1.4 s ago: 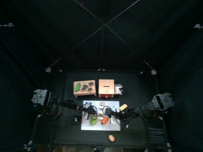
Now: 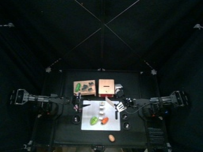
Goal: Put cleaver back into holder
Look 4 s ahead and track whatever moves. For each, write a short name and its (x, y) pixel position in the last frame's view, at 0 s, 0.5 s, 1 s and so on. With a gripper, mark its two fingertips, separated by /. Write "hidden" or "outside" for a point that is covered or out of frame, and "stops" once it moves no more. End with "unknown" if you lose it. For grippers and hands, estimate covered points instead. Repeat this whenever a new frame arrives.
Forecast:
cleaver with silver blade: (112, 104) (117, 96) (119, 91) (119, 92) (118, 91) (117, 89) stops
robot's right gripper: (116, 104)/(118, 103) (122, 96)/(124, 96) (122, 95)/(124, 95) (121, 95)/(123, 95) (120, 93)/(122, 93) (118, 92)/(120, 92) (116, 91)/(121, 90) (115, 89)/(120, 89) (116, 87)/(120, 87)

